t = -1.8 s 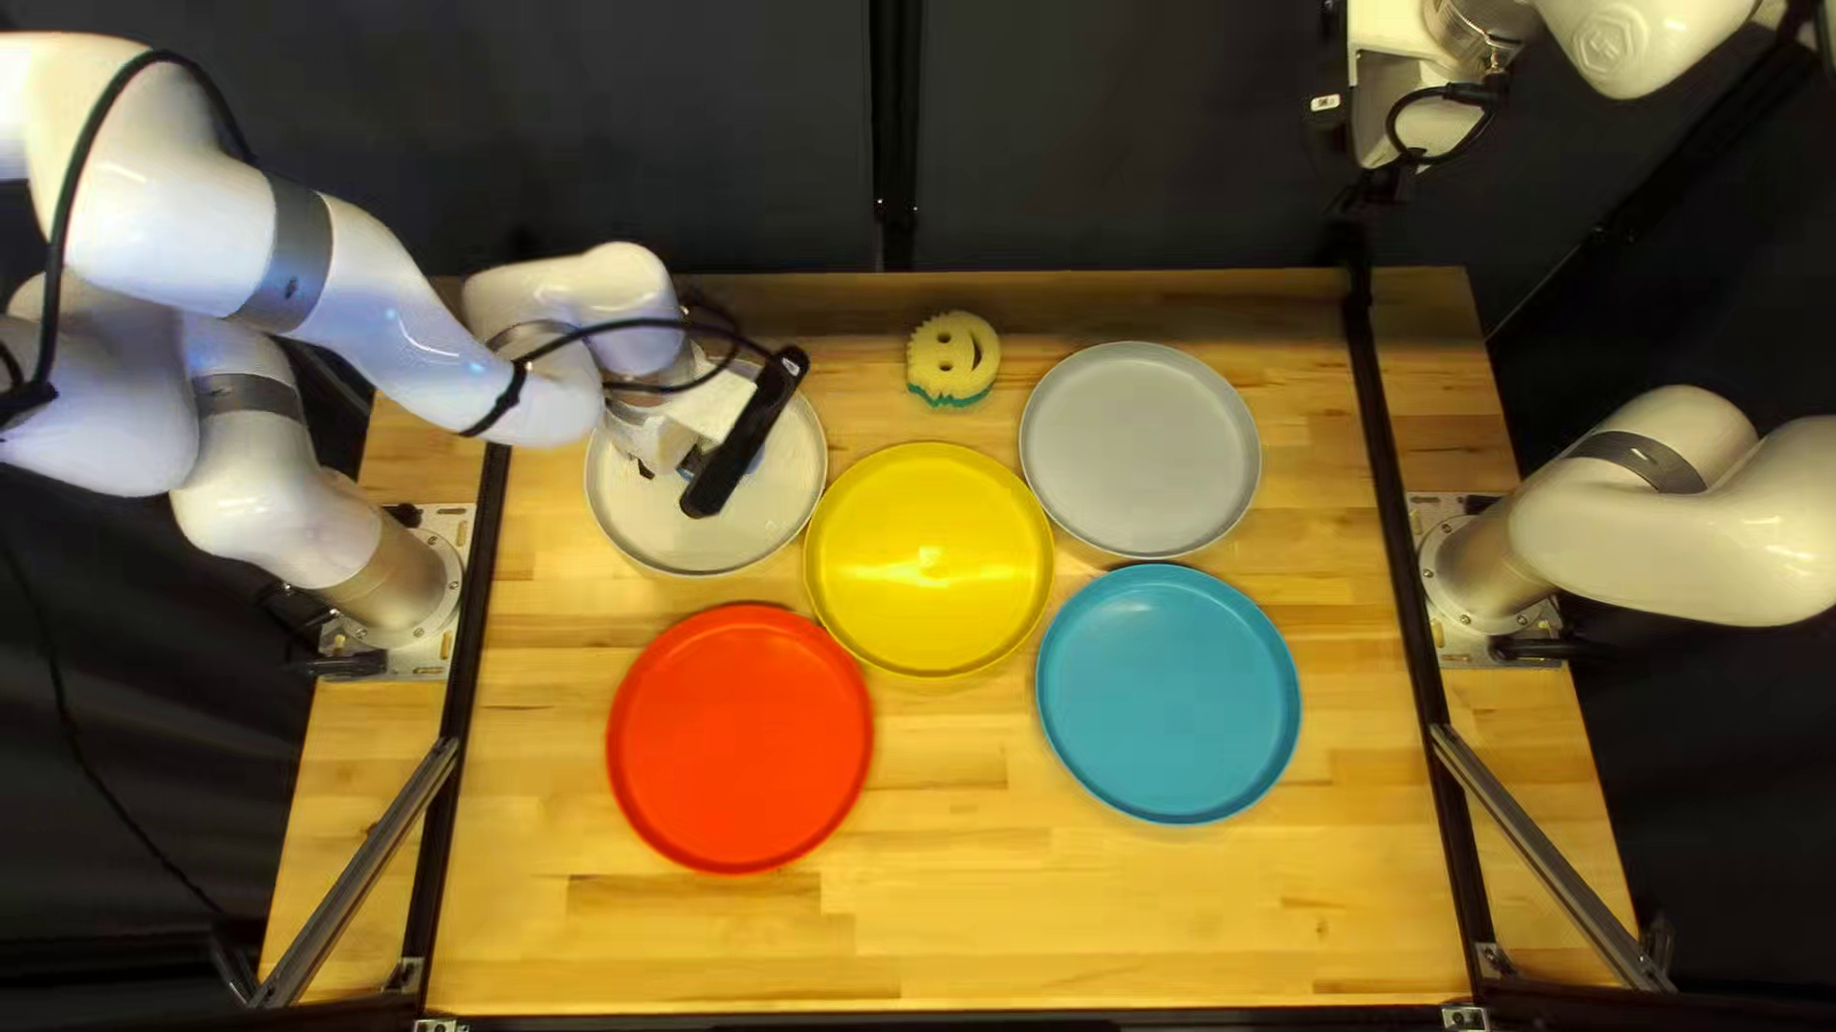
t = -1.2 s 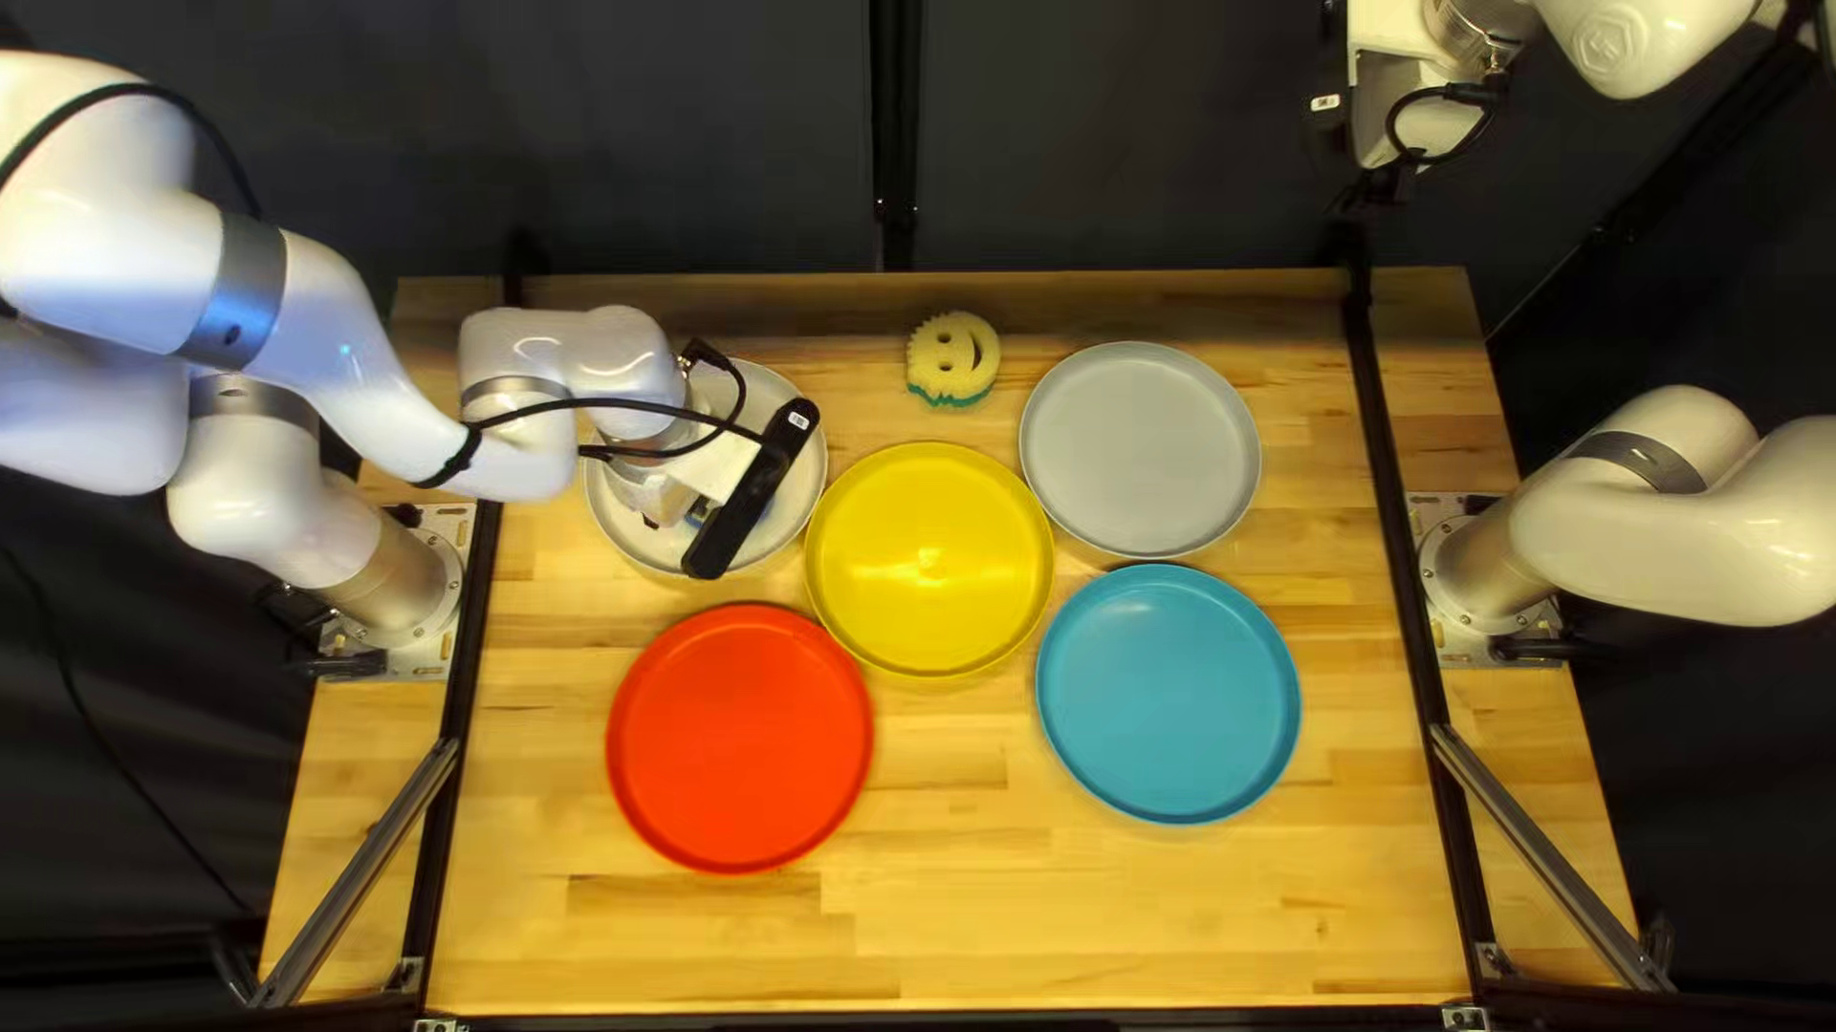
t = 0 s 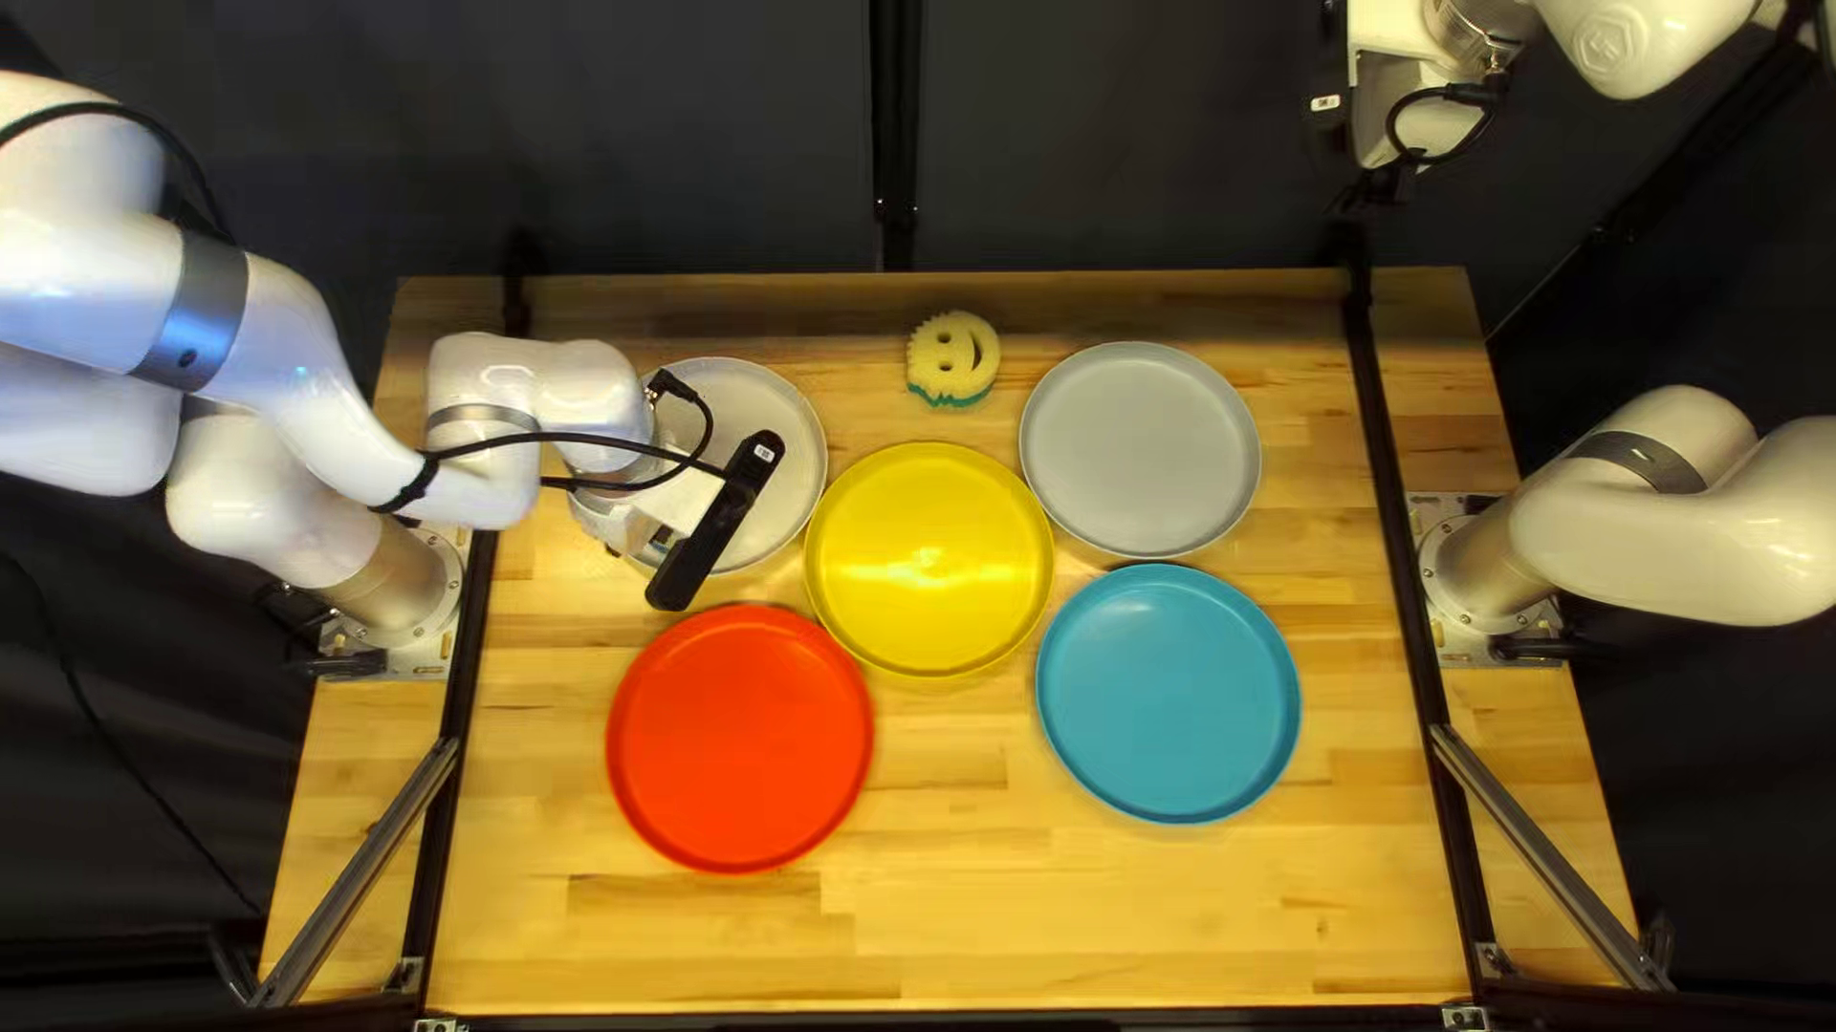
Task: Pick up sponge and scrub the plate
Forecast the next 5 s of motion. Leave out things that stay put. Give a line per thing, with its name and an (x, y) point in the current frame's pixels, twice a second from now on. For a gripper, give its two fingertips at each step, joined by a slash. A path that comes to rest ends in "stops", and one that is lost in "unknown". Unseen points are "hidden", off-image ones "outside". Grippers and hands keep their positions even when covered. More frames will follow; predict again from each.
yellow smiley sponge: (671, 507) (669, 452) (691, 464) (736, 491) (789, 521) (843, 551) (866, 550) (880, 597) (875, 539) (887, 582) (887, 591)
robot's left gripper: (652, 529)/(652, 529) (640, 473)/(640, 473) (670, 482)/(670, 482) (722, 505)/(722, 505) (799, 552)/(799, 552) (852, 585)/(852, 585) (848, 561)/(848, 561) (863, 610)/(863, 610) (855, 543)/(855, 543) (865, 583)/(865, 583) (869, 612)/(869, 612)

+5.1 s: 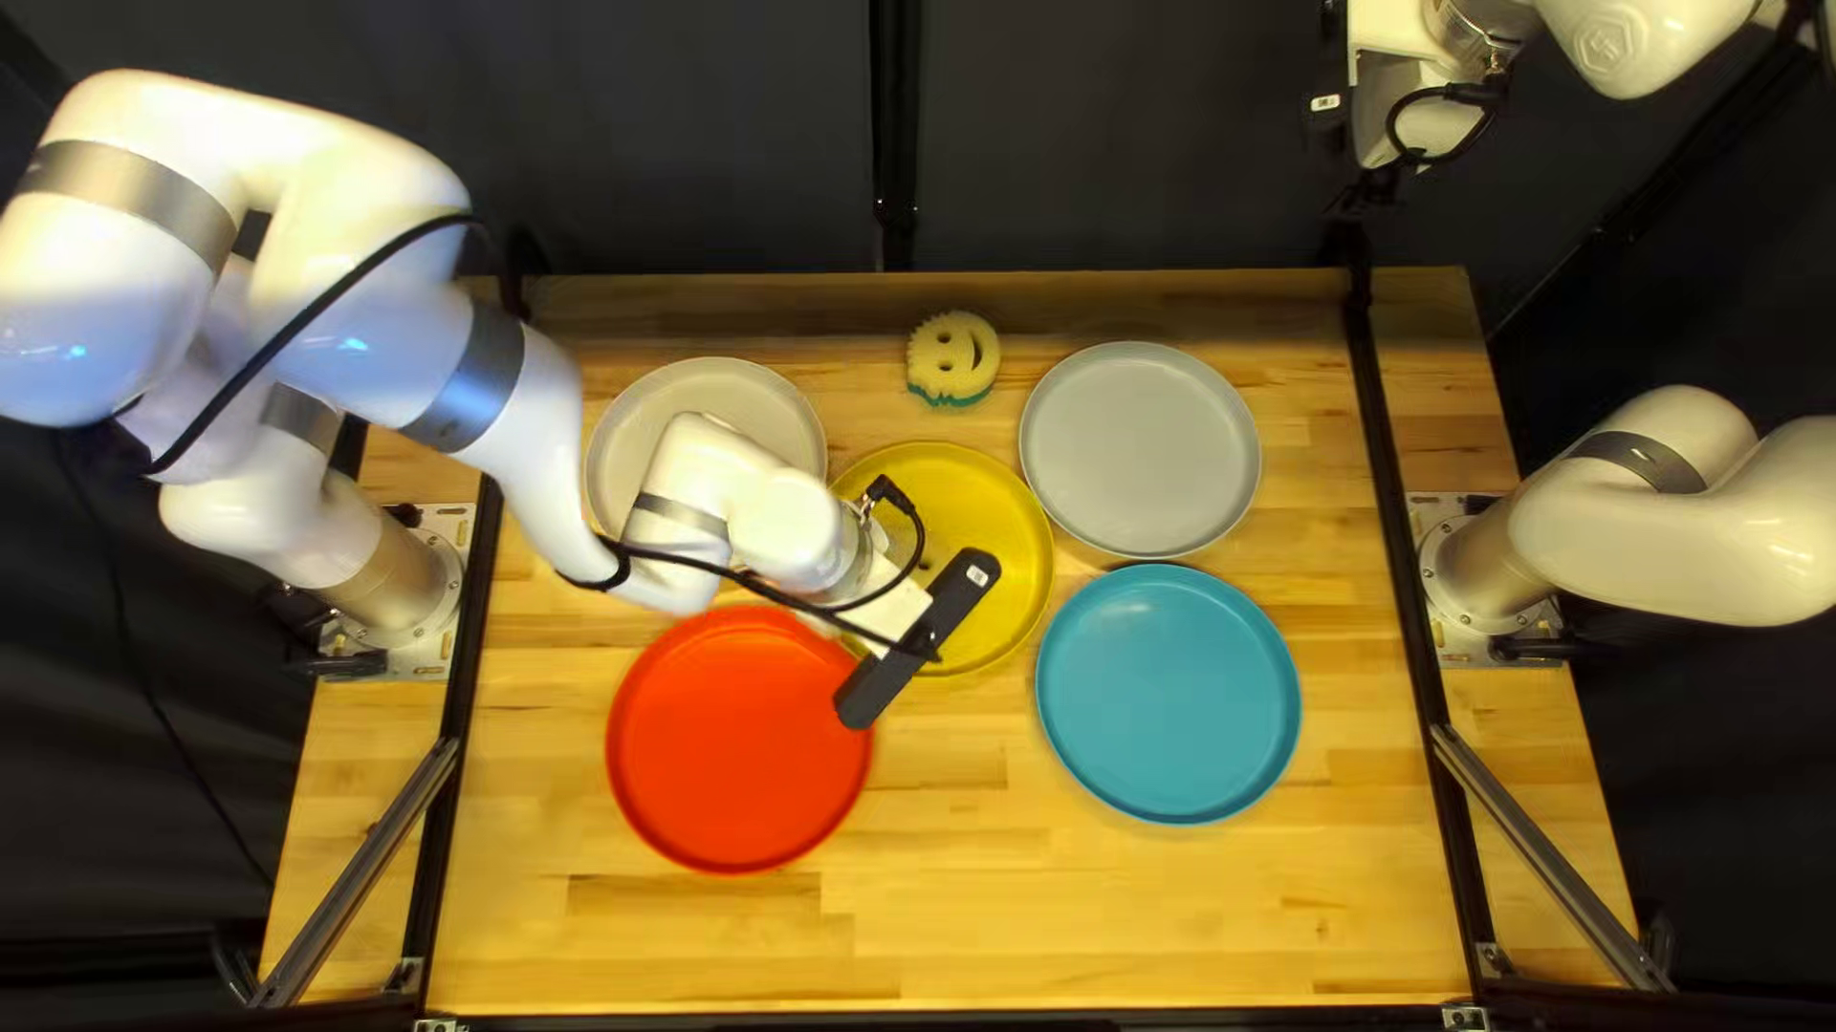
yellow smiley sponge: (886, 591) (898, 525) (908, 542) (919, 559) (939, 552) (937, 578) (948, 562) (948, 561) (945, 573) (943, 572) (900, 578)
robot's left gripper: (867, 593)/(867, 593) (875, 531)/(875, 531) (892, 606)/(892, 606) (897, 560)/(897, 560) (922, 545)/(922, 545) (915, 603)/(915, 603) (941, 546)/(941, 546) (888, 605)/(888, 605) (913, 593)/(913, 593) (913, 582)/(913, 582) (852, 591)/(852, 591)

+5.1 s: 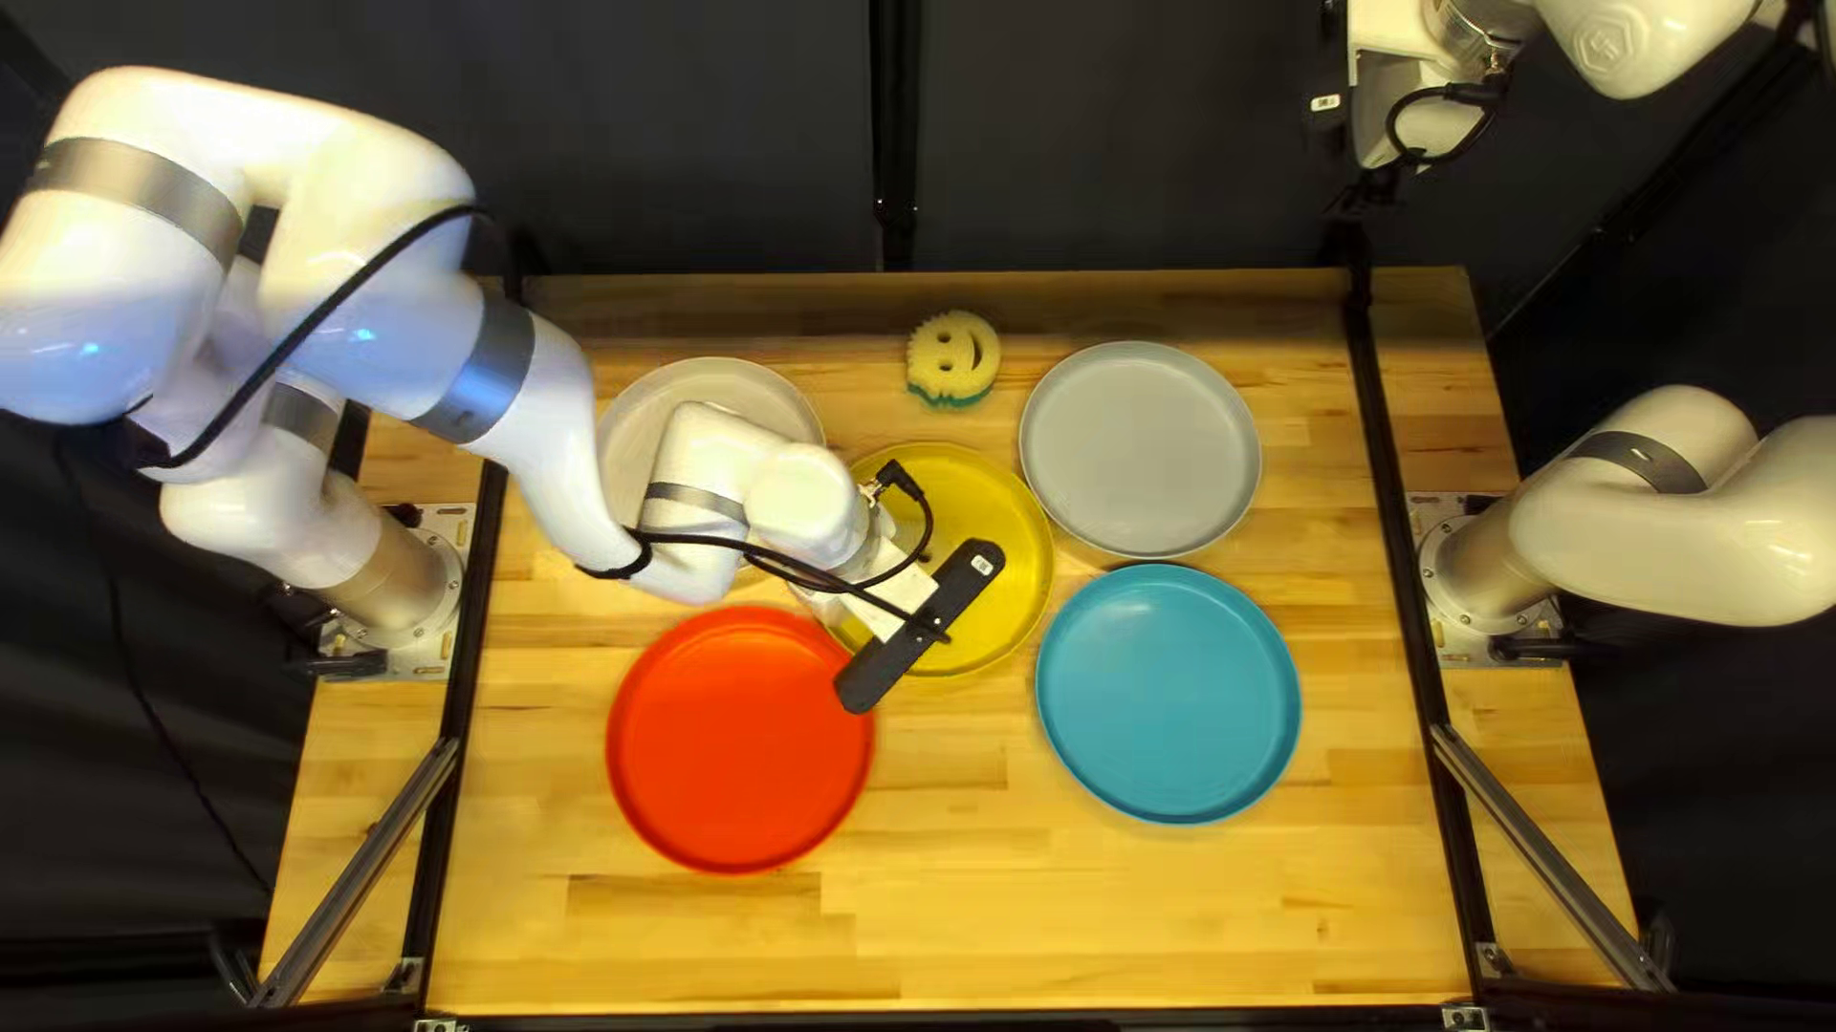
yellow smiley sponge: (889, 579) (883, 572) (877, 565) (888, 555) (909, 545) (895, 582) (909, 556) (913, 560) (889, 608) stops
robot's left gripper: (868, 586)/(868, 586) (938, 554)/(938, 554) (871, 558)/(871, 558) (857, 544)/(857, 544) (883, 554)/(883, 554) (867, 613)/(867, 613) (894, 542)/(894, 542) (874, 582)/(874, 582) (871, 614)/(871, 614) (929, 614)/(929, 614) (855, 606)/(855, 606)

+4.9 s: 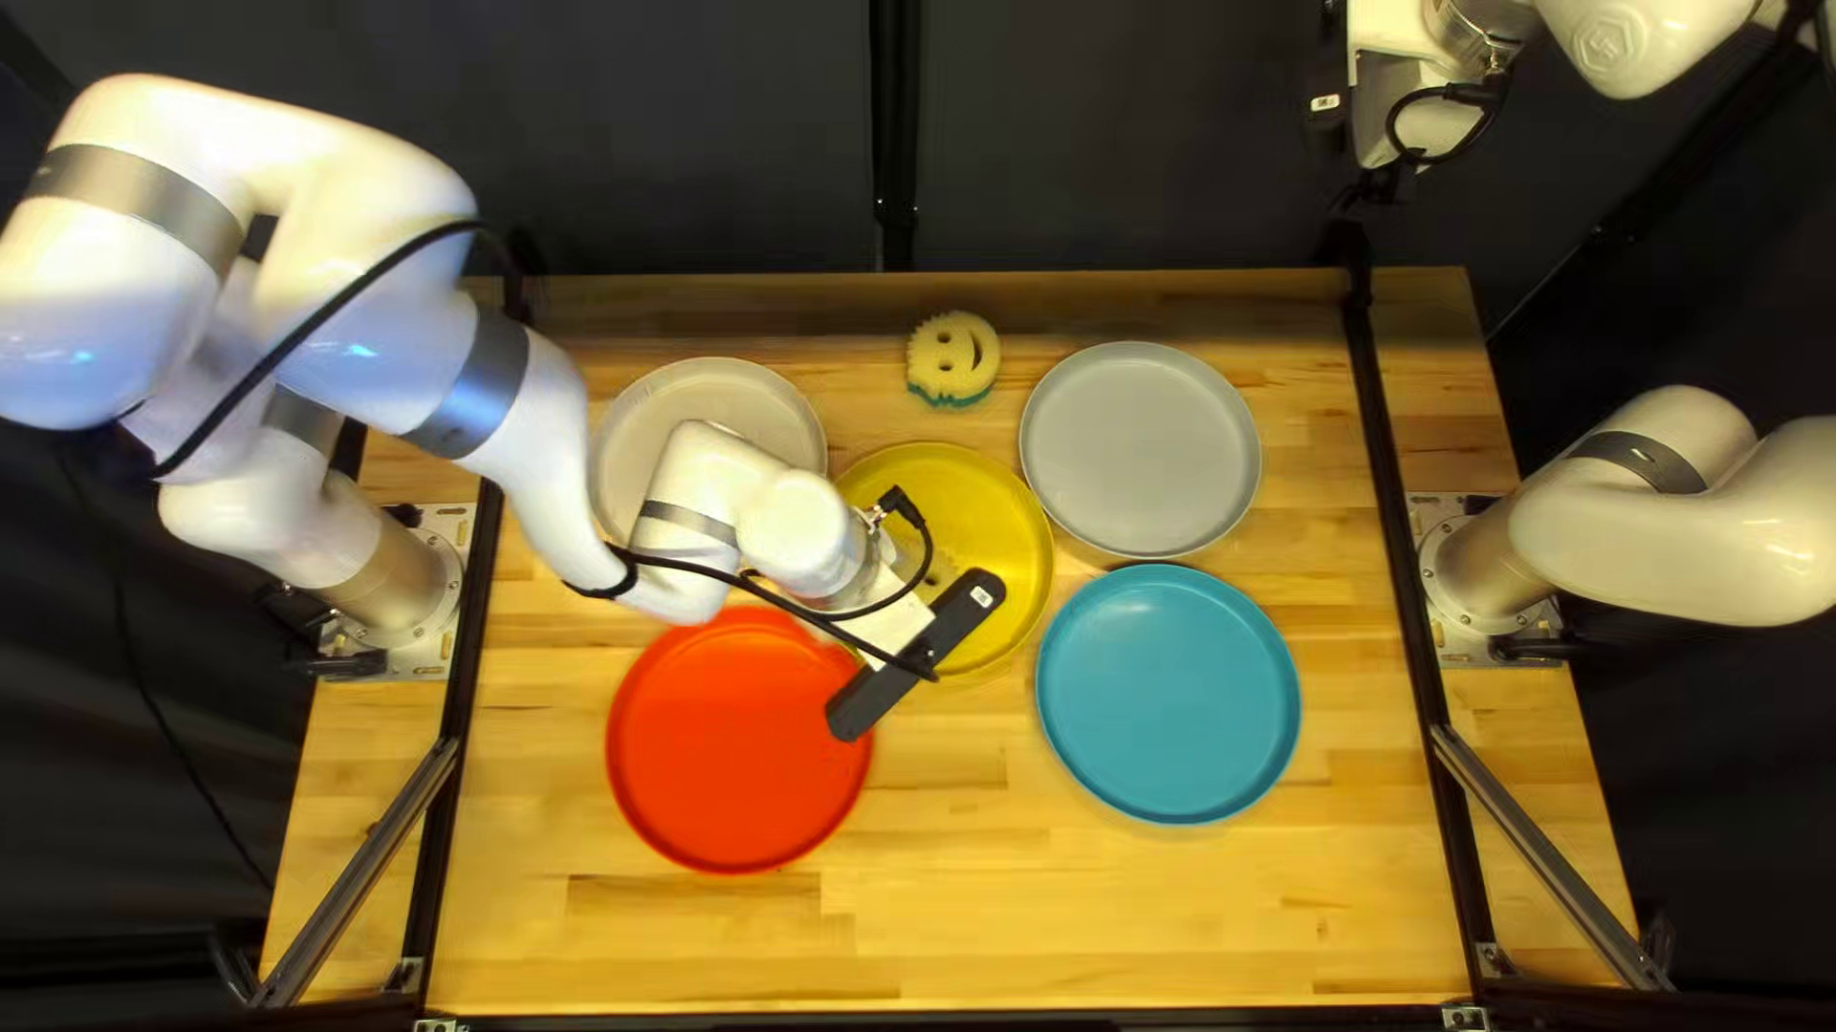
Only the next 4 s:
yellow smiley sponge: (884, 599) (893, 599) (935, 588) (883, 557) (928, 538) (896, 522) (908, 540) (943, 628) (953, 740)
robot's left gripper: (868, 606)/(868, 606) (885, 608)/(885, 608) (914, 594)/(914, 594) (838, 563)/(838, 563) (936, 546)/(936, 546) (878, 525)/(878, 525) (888, 542)/(888, 542) (905, 648)/(905, 648) (944, 774)/(880, 825)

